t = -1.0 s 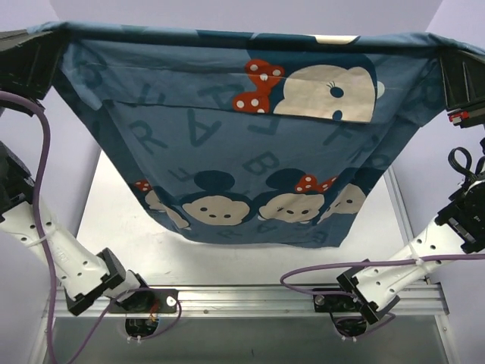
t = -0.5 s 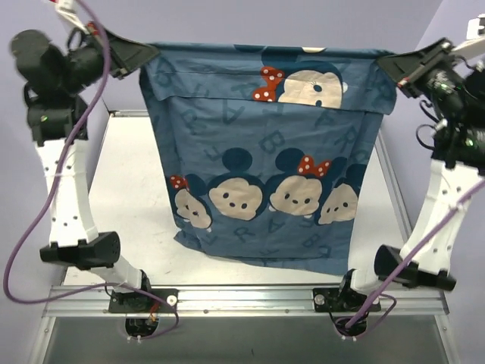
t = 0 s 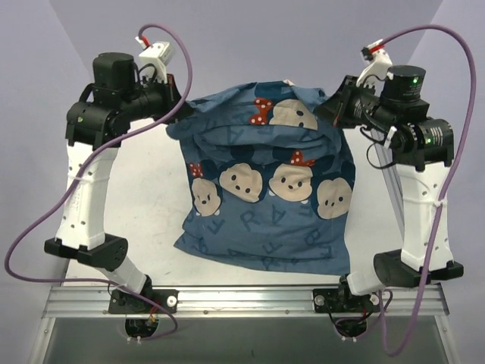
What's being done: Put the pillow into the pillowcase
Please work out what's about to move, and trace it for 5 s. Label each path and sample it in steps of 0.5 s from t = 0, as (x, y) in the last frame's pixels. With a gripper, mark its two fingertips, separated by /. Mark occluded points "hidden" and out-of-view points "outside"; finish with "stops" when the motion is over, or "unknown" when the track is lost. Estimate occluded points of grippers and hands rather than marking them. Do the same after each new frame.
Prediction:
blue cartoon-print pillowcase: (264, 182) (247, 148) (246, 51) (240, 155) (234, 202) (233, 212) (233, 212) (235, 205) (242, 190) stops
robot's left gripper: (193, 109)/(193, 109) (147, 31)/(147, 31) outside (153, 157)/(153, 157) (144, 231)/(144, 232) (134, 217)/(145, 241) (186, 192)/(200, 202) (201, 196)/(213, 198) (218, 132)/(235, 139) (160, 183)/(178, 196) (141, 240)/(156, 255)
robot's right gripper: (315, 107)/(315, 107) (343, 50)/(343, 50) outside (316, 186)/(316, 186) (321, 258)/(323, 249) (309, 224)/(317, 205) (264, 168)/(272, 159) (273, 224)/(279, 218) (240, 231)/(249, 220) (329, 202)/(348, 191) (345, 228)/(364, 220)

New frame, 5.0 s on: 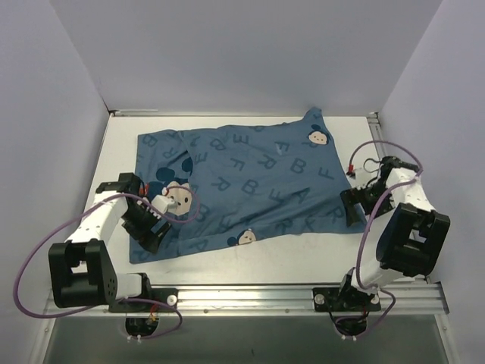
blue cartoon-print pillowcase: (242, 189) (242, 189) (244, 181) (246, 180) (247, 184) (247, 184) (263, 152) (272, 191) (255, 198) (247, 196) (247, 196)
robot's left gripper: (141, 239)/(156, 254) (138, 244)/(148, 256) (145, 214)/(145, 214) (139, 187)/(143, 191) (166, 214)/(168, 237) (170, 231)/(166, 245) (135, 158)/(135, 158) (106, 110)/(106, 110) (155, 126)/(155, 126) (118, 128)/(140, 128) (130, 147)/(154, 153)
robot's right gripper: (347, 226)/(367, 218) (343, 231)/(355, 225) (362, 207)/(362, 207) (366, 187)/(366, 187) (358, 198)/(358, 198) (358, 200)/(358, 200) (406, 156)/(406, 156) (444, 109)/(444, 109) (363, 130)/(364, 130) (364, 133)/(389, 134) (349, 172)/(375, 168)

